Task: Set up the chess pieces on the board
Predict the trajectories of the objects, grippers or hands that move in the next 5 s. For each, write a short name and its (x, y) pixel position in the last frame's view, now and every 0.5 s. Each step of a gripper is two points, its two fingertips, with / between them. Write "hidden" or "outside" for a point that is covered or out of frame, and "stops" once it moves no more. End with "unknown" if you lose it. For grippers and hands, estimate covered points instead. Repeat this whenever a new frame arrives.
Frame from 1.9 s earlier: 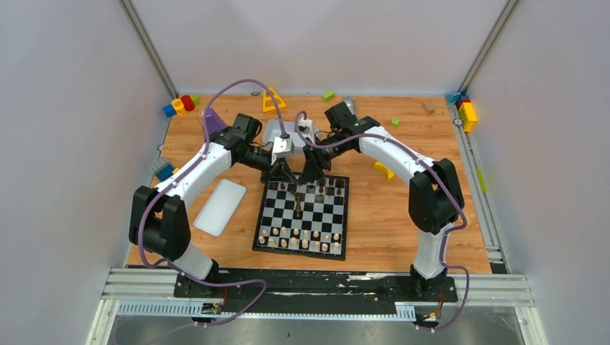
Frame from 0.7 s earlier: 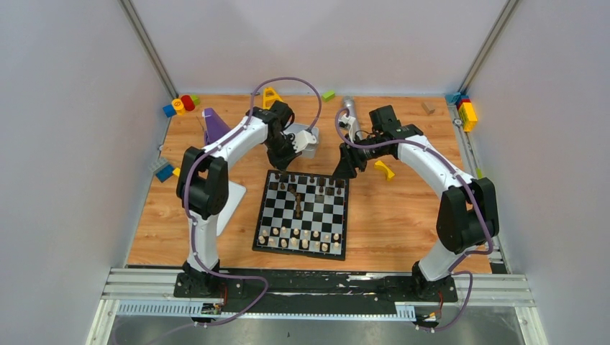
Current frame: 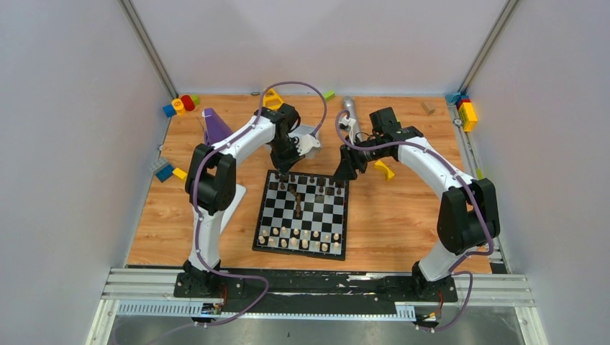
tall dark brown chess piece: (298, 210) (298, 210) (298, 210) (298, 210) (298, 210) (301, 209) (313, 205) (317, 195) stops
robot's left gripper: (286, 175)/(286, 175) (285, 176)/(286, 178) (284, 171)/(287, 177) (276, 157)/(281, 168) (229, 142)/(246, 158) (222, 137)/(243, 154) (226, 138)/(246, 155) (255, 150)/(266, 165) (295, 165)/(294, 185) (300, 176)/(295, 193) (302, 179)/(298, 192)
robot's right gripper: (333, 179)/(336, 172) (333, 179)/(336, 172) (332, 179)/(336, 172) (314, 196)/(318, 187) (297, 207)/(304, 197) (295, 206)/(302, 197) (304, 204)/(307, 200) (305, 194)/(307, 192) (301, 190)/(302, 187) stops

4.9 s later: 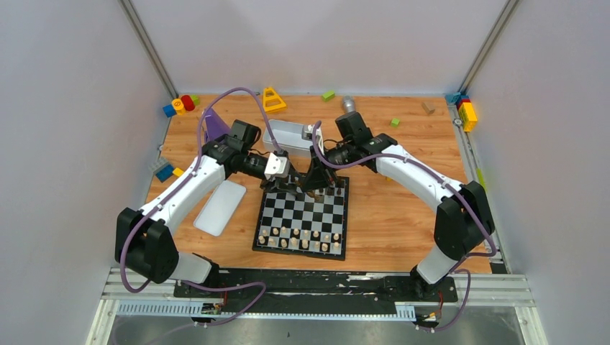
tall dark brown chess piece: (313, 194) (313, 194) (310, 192) (307, 185) (310, 172) (314, 162) (316, 158) (309, 157) (303, 160) (300, 166) (302, 174)
dark brown pawn: (304, 187) (303, 188) (304, 188) (310, 185) (319, 174) (325, 164) (327, 161) (327, 162) (334, 161) (346, 160) (353, 164)
robot's left gripper: (302, 178)/(298, 193) (303, 181)/(300, 191) (301, 184)/(300, 188) (299, 182)/(298, 185) (302, 169)/(303, 172) (308, 161)/(309, 164) (310, 157)/(311, 159) (309, 156)/(310, 158) (294, 151)/(295, 154) (299, 164)/(300, 167) (298, 172)/(299, 175)
robot's right gripper: (302, 189)/(301, 187) (301, 190)/(301, 187) (301, 189)/(301, 186) (306, 185)/(307, 177) (319, 174)/(322, 167) (327, 160)/(329, 157) (327, 160)/(328, 159) (327, 161)/(327, 160) (332, 163)/(332, 162) (350, 162)/(351, 161) (356, 166)/(357, 165)

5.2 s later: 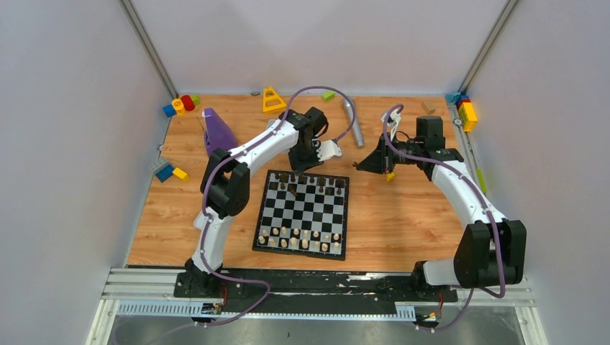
dark brown pawn: (356, 165) (356, 165) (356, 165) (356, 165) (356, 165) (339, 164) hidden hidden hidden hidden hidden
robot's left gripper: (299, 172)/(299, 175) (300, 173)/(301, 176) (301, 173)/(301, 176) (300, 172)/(301, 176) (301, 172)/(303, 180) (285, 150)/(295, 173) (226, 139)/(249, 156) (213, 141)/(239, 155) stops
robot's right gripper: (357, 166)/(357, 165) (357, 167)/(357, 166) (357, 167)/(357, 166) (357, 167)/(357, 166) (356, 167)/(357, 166) (344, 167)/(345, 166) (311, 177)/(312, 175) (315, 194)/(315, 191) (316, 189)/(316, 187) stops

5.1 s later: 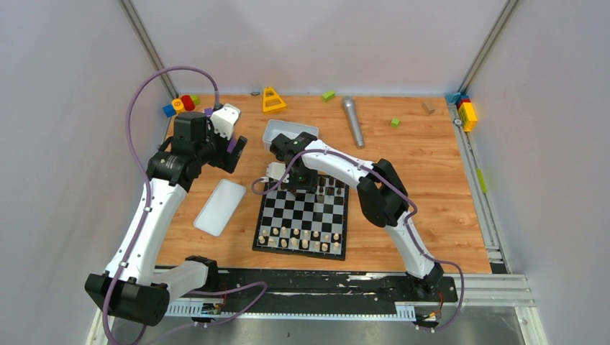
robot's right gripper: (315, 190)/(315, 186) (314, 190)/(314, 186) (313, 188)/(313, 185) (312, 189)/(312, 186) (309, 190)/(310, 182) (298, 194)/(300, 185) (295, 198)/(299, 190) (292, 195)/(296, 188) (293, 196)/(296, 191) (295, 197)/(296, 194) (298, 198)/(299, 195)

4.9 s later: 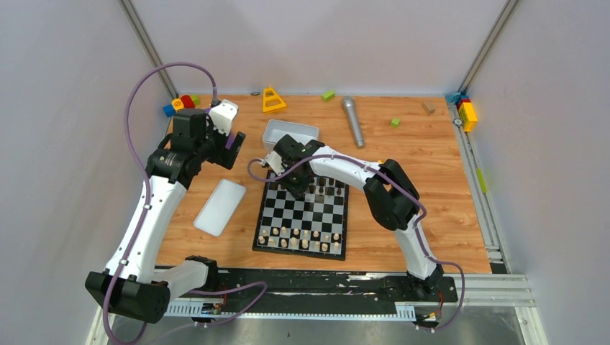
robot's right gripper: (296, 197)/(298, 194) (306, 201)/(307, 198) (324, 207)/(324, 204) (342, 210)/(341, 207) (343, 213)/(342, 211) (341, 213)/(341, 209) (339, 211)/(338, 206) (334, 211)/(334, 203) (333, 207)/(336, 198) (331, 210)/(333, 204) (332, 210)/(334, 204)

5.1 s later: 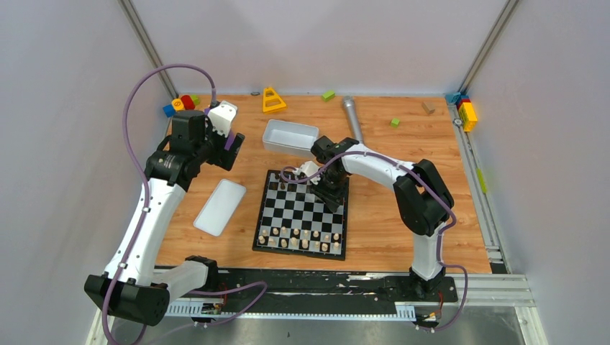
robot's left gripper: (205, 139)/(233, 153) (205, 139)/(232, 152) (202, 139)/(230, 152) (201, 139)/(229, 151) (201, 139)/(229, 151) (201, 139)/(229, 152) (201, 139)/(229, 152) (202, 139)/(230, 151) (204, 145)/(232, 156) (201, 153)/(230, 161) (206, 151)/(234, 160)
robot's right gripper: (333, 211)/(335, 206) (331, 205)/(332, 204) (307, 187)/(307, 185) (303, 186)/(304, 185) (301, 188)/(302, 187) (301, 189)/(302, 187) (300, 191)/(303, 185) (303, 184)/(309, 170) (362, 154)/(384, 136) (383, 164)/(410, 155) (388, 157)/(417, 147)

